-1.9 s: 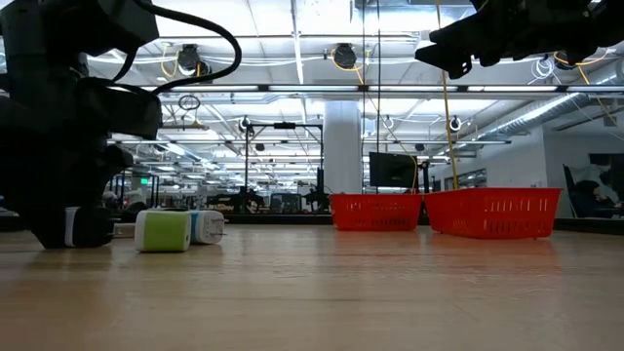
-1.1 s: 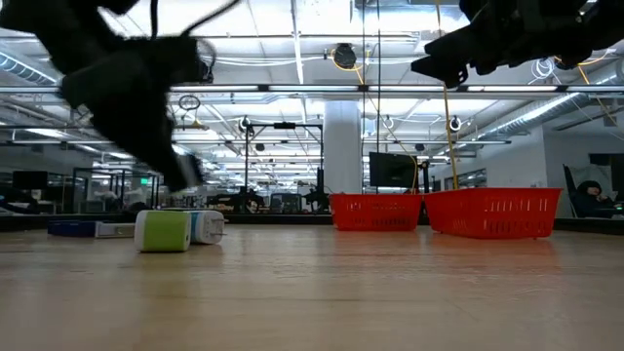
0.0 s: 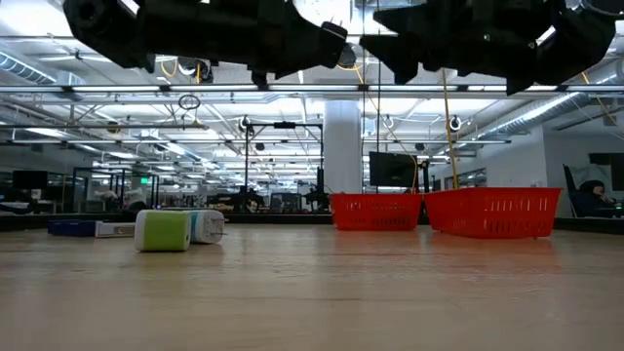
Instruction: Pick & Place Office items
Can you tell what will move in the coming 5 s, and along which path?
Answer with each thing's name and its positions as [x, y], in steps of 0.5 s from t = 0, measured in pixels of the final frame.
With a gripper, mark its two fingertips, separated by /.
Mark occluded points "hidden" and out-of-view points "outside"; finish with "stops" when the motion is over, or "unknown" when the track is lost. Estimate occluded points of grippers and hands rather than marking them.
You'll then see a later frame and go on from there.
black and white charger: [329, 45] [339, 24] [340, 26] [341, 28] [350, 43] [395, 90] [451, 147] [470, 171] [472, 183] [472, 192] hidden
robot's left gripper: [335, 52]/[342, 42] [346, 33]/[352, 22] [347, 31]/[353, 20] [347, 37]/[353, 27] [344, 40]/[354, 17] [314, 53]/[321, 32] [287, 77]/[291, 56] [287, 83]/[293, 61] [287, 79]/[294, 55] stops
robot's right gripper: [374, 18]/[360, 40] [369, 2]/[355, 27] outside/[331, 19] [335, 13]/[329, 25] [339, 22]/[334, 33] [385, 76]/[382, 83] [438, 140]/[436, 143] [459, 166]/[455, 169] [467, 184]/[462, 186] [468, 194]/[462, 196] [452, 158]/[443, 166]

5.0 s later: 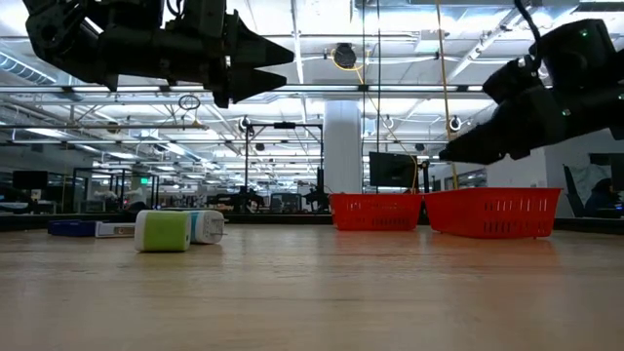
small dark blue box: [73, 228] [73, 228] [73, 228] [73, 228] [73, 228] [74, 228] [79, 230] [92, 231] [102, 231] stops
small white box: [120, 230] [120, 230] [120, 230] [120, 230] [120, 230] [121, 230] [127, 230] [140, 230] hidden hidden hidden
robot's left gripper: [287, 79]/[294, 56] [287, 79]/[294, 55] [229, 145]/[236, 136] [71, 177]/[87, 186] [68, 187]/[64, 203] [75, 225]/[50, 245] [59, 236]/[44, 246] [63, 241]/[66, 244] [57, 242]/[81, 243] [67, 243]/[94, 240] [75, 241]/[85, 238]
robot's right gripper: [450, 152]/[441, 161] [419, 46]/[409, 62] [413, 54]/[405, 66] [409, 72]/[404, 82] [411, 85]/[403, 95] [415, 78]/[404, 90] stops

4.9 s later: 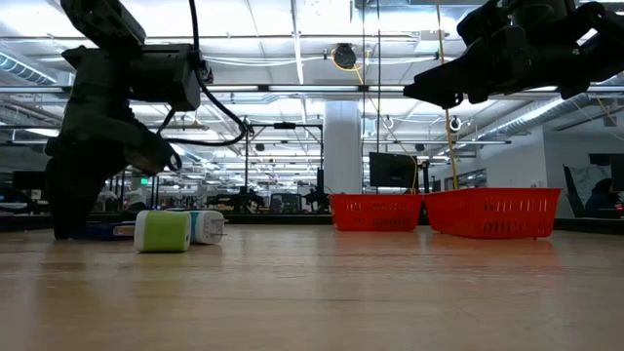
small dark blue box: [103, 231] [106, 230] [107, 230] [109, 230] [177, 166] [262, 85] [321, 84] [340, 108] [344, 110] [343, 110] [352, 126]
robot's left gripper: [76, 241]/[86, 237] [74, 239]/[82, 241] [116, 235]/[91, 244] [125, 236]/[98, 244] [128, 235]/[124, 238] [256, 107]/[260, 104] [323, 90]/[330, 94] [338, 103]/[342, 116] [337, 107]/[341, 120] [337, 107]/[345, 118] [337, 34]/[344, 30]
robot's right gripper: [415, 78]/[404, 90] [415, 78]/[404, 90] [415, 79]/[404, 90] [415, 79]/[404, 90] [415, 80]/[404, 91] [413, 72]/[403, 85] [395, 75]/[388, 95] [368, 88]/[366, 111] [347, 92]/[346, 114] [348, 111]/[348, 116] [356, 108]/[356, 111]

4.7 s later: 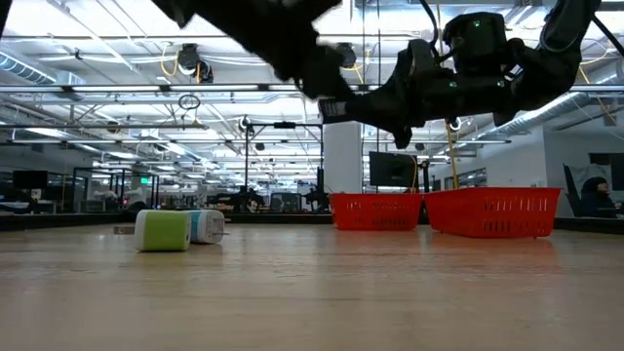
small dark blue box: [342, 109] [358, 138] [374, 167] [381, 181] hidden hidden hidden hidden hidden hidden hidden
robot's left gripper: [340, 82]/[353, 91] [301, 52]/[305, 45] [248, 72]/[252, 57] [248, 77]/[251, 56] [248, 77]/[251, 57] [248, 79]/[251, 55] [204, 160]/[214, 153] [174, 205]/[185, 204] [175, 222]/[187, 225] [172, 225]/[190, 225] [185, 204]/[201, 206]
robot's right gripper: [348, 108]/[348, 113] [367, 111]/[367, 114] [383, 162]/[384, 164] [380, 179]/[382, 180] [378, 176]/[380, 177] [365, 146]/[366, 155] [363, 103]/[356, 118] [363, 106]/[356, 120] stops

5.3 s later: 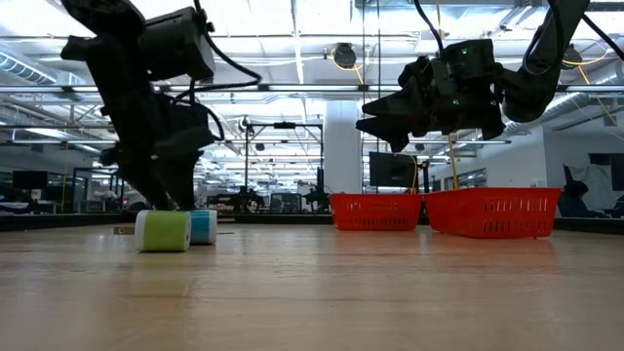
small white box: hidden hidden hidden hidden hidden hidden hidden [241, 130] [271, 89] [304, 38] [314, 23]
robot's left gripper: [170, 209]/[194, 210] [172, 216]/[198, 216] [159, 237]/[187, 241] [160, 236]/[186, 241] [160, 236]/[185, 242] [159, 237]/[182, 244] [163, 239]/[175, 243] [216, 152]/[222, 157] [273, 96]/[279, 96] [300, 50]/[306, 43] [310, 35]/[314, 24]
robot's right gripper: [364, 109]/[357, 124] [364, 110]/[357, 124] [364, 108]/[356, 123] [384, 89]/[376, 104] [429, 89]/[426, 100] [448, 95]/[444, 108] [452, 113]/[447, 125] [444, 83]/[440, 99] [415, 67]/[408, 81] [354, 30]/[345, 52] outside/[319, 20]

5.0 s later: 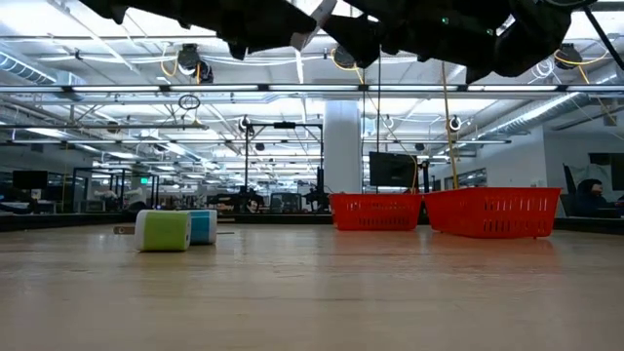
small white box: [314, 23] [314, 19] [314, 15] [327, 39] [347, 75] [368, 110] [387, 142] [395, 152] [387, 149] [368, 171] [365, 189]
robot's left gripper: [310, 35]/[314, 24] [313, 25]/[317, 13] [313, 24]/[317, 11] [278, 31]/[278, 5] [215, 50]/[202, 27] [182, 90]/[168, 69] [173, 74]/[160, 56] stops
robot's right gripper: outside/[319, 20] outside/[317, 5] outside/[314, 13] [329, 18]/[324, 30] [347, 71]/[346, 78] [367, 112]/[367, 118] [385, 138]/[388, 145] [389, 142]/[393, 148] [382, 139]/[387, 146] [357, 166]/[365, 171] [357, 184]/[364, 187]

